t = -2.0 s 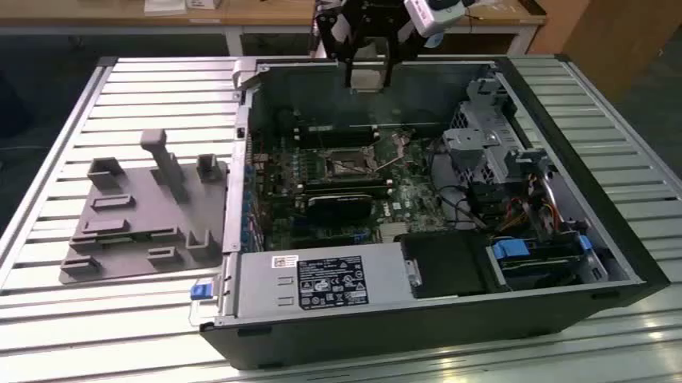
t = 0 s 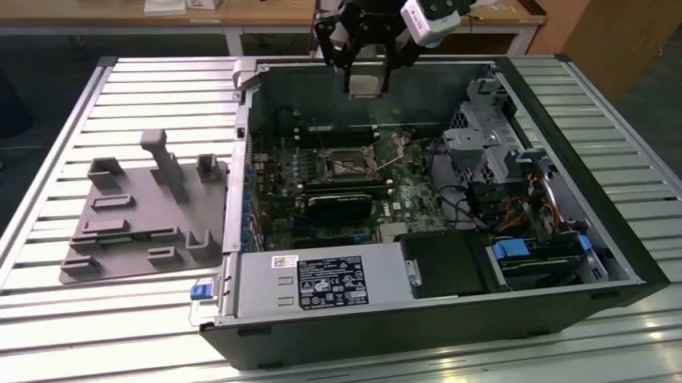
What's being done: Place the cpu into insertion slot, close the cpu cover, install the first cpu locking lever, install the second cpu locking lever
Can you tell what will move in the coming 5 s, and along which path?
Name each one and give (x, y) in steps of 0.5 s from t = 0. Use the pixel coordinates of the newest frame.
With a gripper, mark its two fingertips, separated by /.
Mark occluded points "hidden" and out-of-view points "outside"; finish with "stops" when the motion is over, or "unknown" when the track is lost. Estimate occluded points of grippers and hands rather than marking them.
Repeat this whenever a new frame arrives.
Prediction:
silver square CPU: (364, 85) (363, 91) (361, 97) (359, 102) (359, 105) (359, 109) (358, 113) (358, 116) (358, 119) (358, 122) (358, 124)
gripper: (379, 97)/(348, 97) (376, 102)/(346, 103) (373, 107)/(344, 108) (372, 112)/(343, 112) (372, 117)/(343, 117) (371, 120)/(343, 120) (372, 123)/(343, 122) (372, 126)/(344, 123) (373, 129)/(345, 124) (373, 132)/(346, 126) (373, 135)/(347, 128)

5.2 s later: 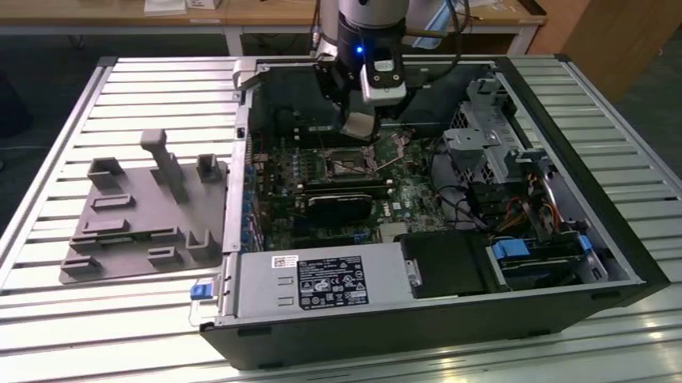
silver square CPU: (358, 126) (358, 129) (358, 131) (358, 133) (358, 134) (359, 136) (359, 137) (360, 138) (360, 140) stops
gripper: (373, 137)/(347, 128) (373, 140)/(348, 130) (373, 143)/(349, 131) (373, 145)/(350, 132) (373, 147)/(351, 134) (372, 150)/(352, 135) (372, 152)/(354, 136) (371, 154)/(355, 137) (370, 156)/(357, 138) stops

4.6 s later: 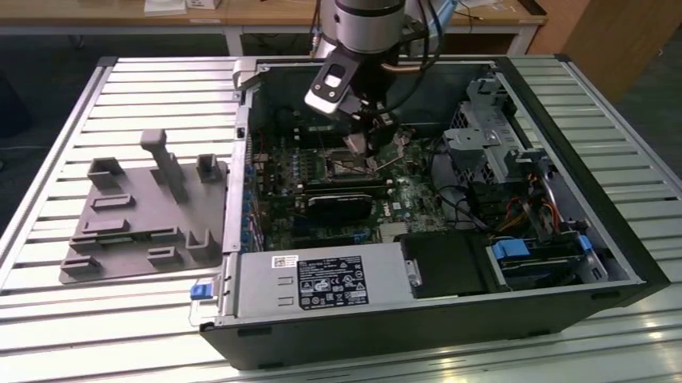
gripper: (370, 159)/(358, 140) (369, 160)/(359, 141) (368, 162)/(361, 143) (366, 164)/(362, 144) (365, 164)/(361, 145) (363, 163)/(359, 144) (360, 163)/(357, 144) (358, 165)/(355, 146) (356, 166)/(353, 147) stops

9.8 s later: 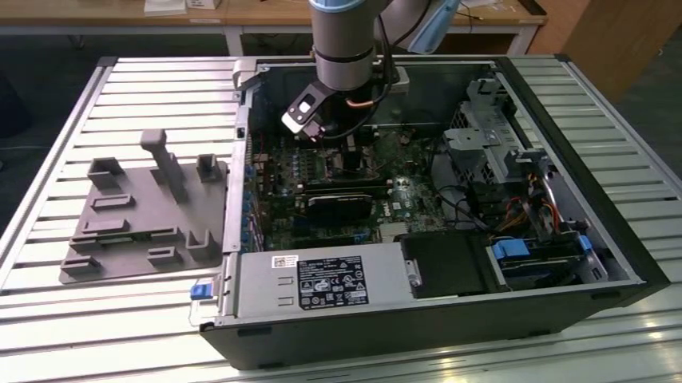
gripper: (349, 176)/(346, 158) (349, 177)/(346, 157) (349, 177)/(346, 156) (350, 174)/(346, 154) (350, 172)/(346, 151) (350, 172)/(346, 151) (350, 171)/(347, 153) (349, 167)/(347, 158) (348, 164)/(348, 161) stops

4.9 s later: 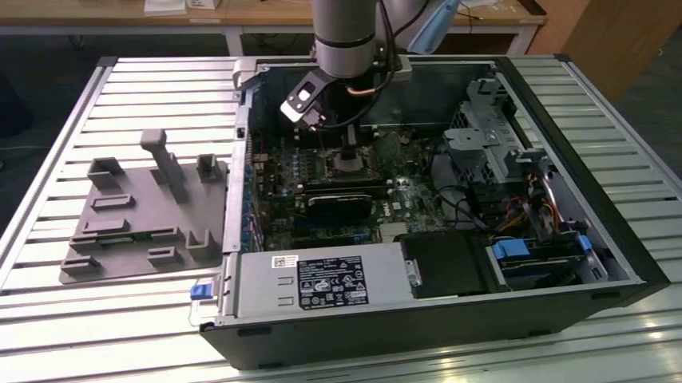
gripper: (348, 161)/(348, 161) (349, 156)/(349, 156) (350, 151)/(350, 151) (350, 146)/(350, 145) (351, 141)/(351, 141) (351, 140)/(351, 140) (351, 139)/(351, 139) (351, 138)/(351, 138) (352, 138)/(352, 138) (357, 138)/(357, 138) (363, 137)/(363, 137)

